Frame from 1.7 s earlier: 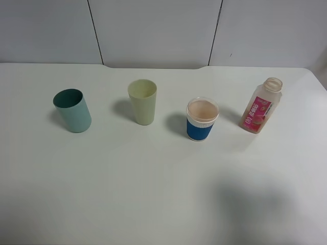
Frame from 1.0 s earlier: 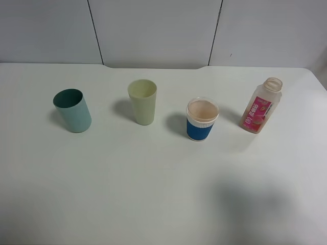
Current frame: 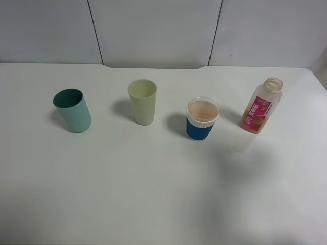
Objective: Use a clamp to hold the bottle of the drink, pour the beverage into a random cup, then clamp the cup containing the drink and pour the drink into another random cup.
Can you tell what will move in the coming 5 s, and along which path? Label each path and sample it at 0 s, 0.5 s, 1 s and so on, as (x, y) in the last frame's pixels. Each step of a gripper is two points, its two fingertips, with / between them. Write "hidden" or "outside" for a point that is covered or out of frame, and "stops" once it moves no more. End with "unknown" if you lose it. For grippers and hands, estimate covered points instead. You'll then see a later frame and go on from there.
black robot gripper: outside outside outside outside (310, 115)/(326, 102) (291, 121)/(319, 105) (275, 127)/(307, 107) (262, 132)/(294, 109) (255, 131)/(284, 108) (250, 126)/(279, 105) (248, 121)/(276, 103)

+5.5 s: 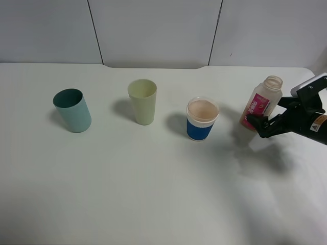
clear bottle with pink label: (262, 104) (262, 103) (260, 101) (259, 100) (259, 99) (261, 97) (262, 94) (260, 93) (263, 86) (267, 77) (255, 79)
black robot gripper: (246, 116)/(275, 101) (238, 114)/(267, 98) (232, 116)/(261, 99) (231, 117)/(258, 101) (235, 113)/(258, 99) (242, 107)/(258, 96) (244, 104)/(260, 93) (242, 103)/(258, 92) (245, 97)/(261, 86) (248, 91)/(265, 79) (239, 93)/(253, 81)

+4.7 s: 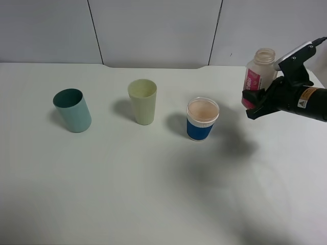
clear bottle with pink label: (259, 79) (252, 80) (237, 75) (237, 67) (242, 67) (242, 73) (240, 78) (240, 81) (241, 83) (242, 84) (243, 86)
black robot gripper: (242, 93)/(257, 81) (236, 93)/(250, 82) (226, 90)/(238, 78) (227, 82)/(239, 70) (233, 82)/(246, 69) (236, 88)/(247, 73) (235, 91)/(245, 76) (236, 94)/(245, 78) (238, 96)/(245, 79) (240, 97)/(246, 80) (241, 99)/(246, 81)

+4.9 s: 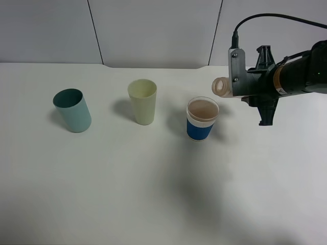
clear bottle with pink label: (243, 86) (243, 86) (243, 87) (243, 87) (240, 84) (236, 81) (235, 81) (237, 82) (238, 82) (240, 83) (243, 83)
black robot gripper: (241, 99)/(246, 81) (241, 99)/(246, 80) (241, 99)/(246, 80) (241, 99)/(246, 80) (238, 96)/(243, 77) (235, 93)/(240, 75) (234, 93)/(239, 74) (236, 93)/(240, 75) (237, 93)/(241, 75) (240, 93)/(242, 75) (243, 93)/(245, 74)

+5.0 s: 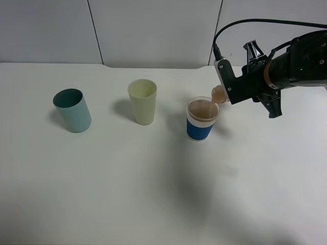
clear bottle with pink label: (243, 83) (244, 81) (242, 77) (242, 76) (243, 76) (243, 75) (243, 75) (242, 75) (240, 74) stops
black robot gripper: (243, 93)/(245, 75) (243, 91)/(245, 73) (242, 88)/(243, 69) (242, 87)/(244, 68) (243, 87)/(244, 68) (244, 86)/(244, 68) (245, 85)/(244, 67) (244, 85)/(243, 67) (242, 84)/(240, 66) (240, 83)/(238, 65) (241, 82)/(238, 64)

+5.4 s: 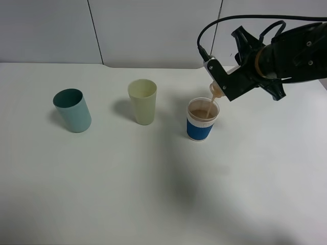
clear bottle with pink label: (238, 70) (234, 69) (234, 65) (233, 63) (228, 62) (228, 60) (223, 61) (223, 60) (223, 58) (239, 57) (252, 57)
black robot gripper: (242, 81)/(238, 63) (238, 79)/(233, 62) (239, 75)/(233, 58) (238, 72)/(230, 56) (234, 71)/(226, 55) (234, 70)/(225, 53) (230, 70)/(221, 54) (229, 69)/(220, 53) (228, 68)/(222, 51) (238, 70)/(240, 53) (246, 72)/(256, 56)

